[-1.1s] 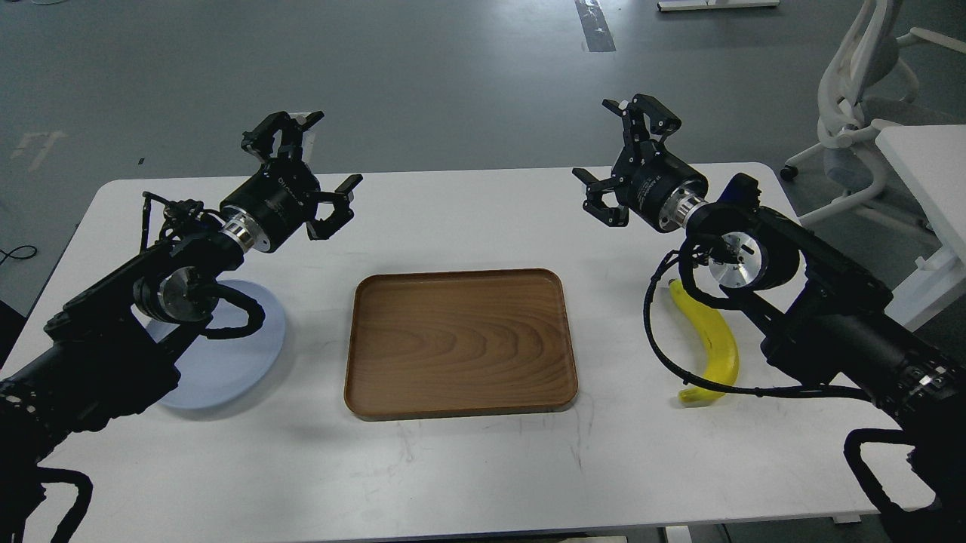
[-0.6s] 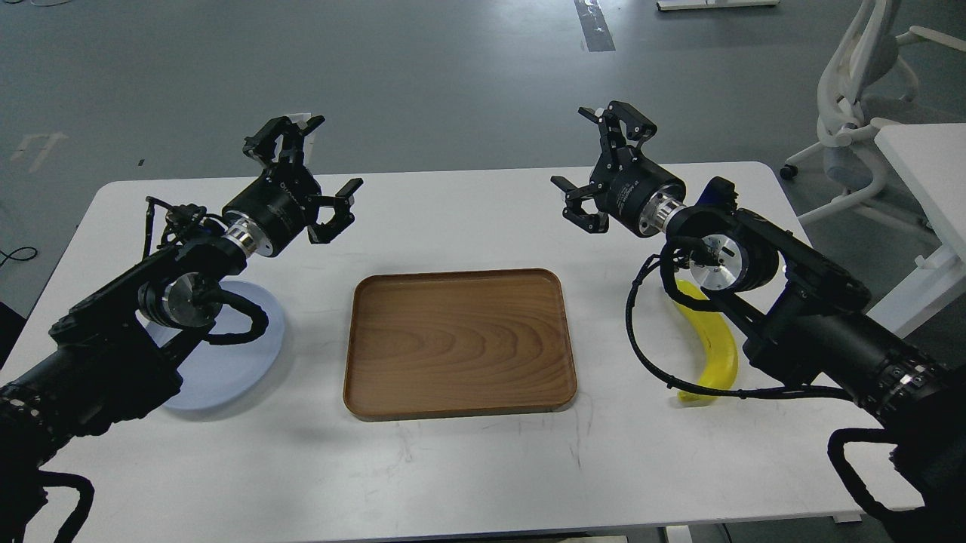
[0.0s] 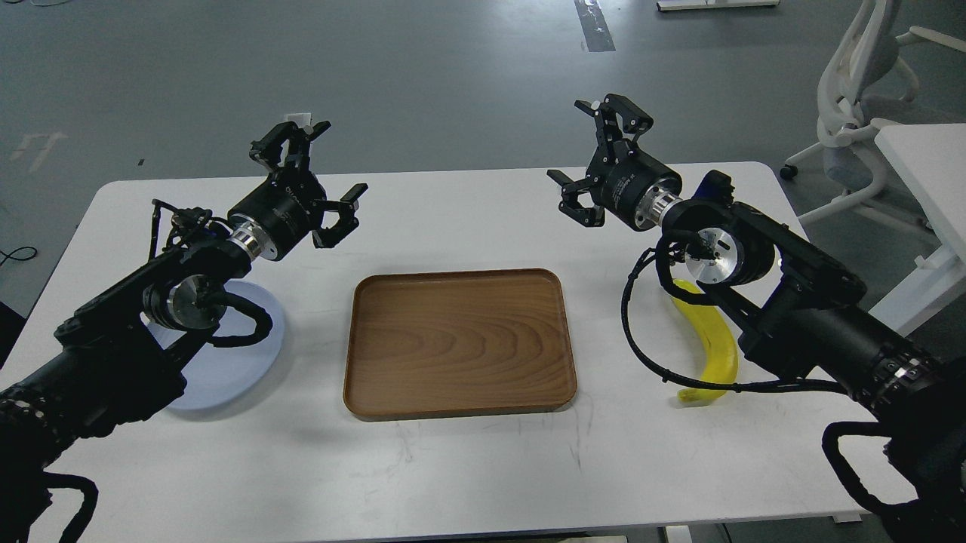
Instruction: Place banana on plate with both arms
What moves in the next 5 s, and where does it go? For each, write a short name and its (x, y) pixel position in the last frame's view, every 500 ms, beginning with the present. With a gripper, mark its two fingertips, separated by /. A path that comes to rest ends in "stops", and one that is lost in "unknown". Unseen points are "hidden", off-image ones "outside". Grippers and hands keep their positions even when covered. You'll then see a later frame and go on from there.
robot's left gripper: (320, 120)/(358, 176) (316, 118)/(355, 174) (318, 118)/(356, 174) (322, 122)/(356, 179) (297, 118)/(271, 147) (233, 211)/(189, 219) (218, 273)/(173, 278) (184, 305)/(140, 311) (176, 323)/(131, 329) (171, 330)/(127, 336) (162, 339)/(147, 341)
robot's right gripper: (580, 105)/(553, 168) (571, 92)/(546, 157) (569, 91)/(544, 156) (565, 92)/(540, 157) (575, 96)/(550, 160) (578, 106)/(554, 169) (589, 110)/(564, 172) (589, 112)/(564, 174) stops

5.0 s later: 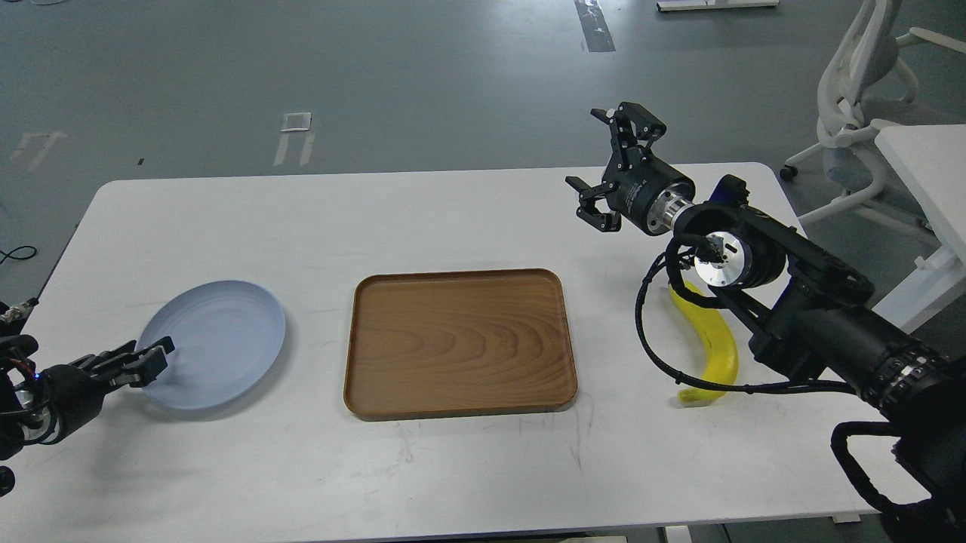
light blue plate: (211, 344) (213, 340) (269, 312) (424, 301) (475, 336) (479, 340) stops
yellow banana: (714, 341) (714, 341) (714, 341) (714, 341) (714, 341) (714, 341) (714, 341) (714, 341) (705, 337) (641, 298) (581, 302)
robot's left gripper: (161, 339)/(147, 341) (144, 336)/(144, 336) (206, 281)/(206, 281) (396, 267)/(396, 267) (437, 291)/(437, 291) (452, 257)/(412, 255) outside/(353, 54) (330, 37)/(359, 102) (344, 80)/(372, 141) (339, 94)/(365, 153) (330, 93)/(357, 152)
robot's right gripper: (596, 114)/(570, 175) (597, 117)/(571, 178) (598, 114)/(572, 175) (616, 72)/(584, 136) (637, 67)/(603, 131) (638, 67)/(605, 131) (652, 188)/(691, 210) (671, 301)/(717, 297) (689, 331)/(707, 329) (632, 294)/(634, 294) (510, 293)/(513, 291)

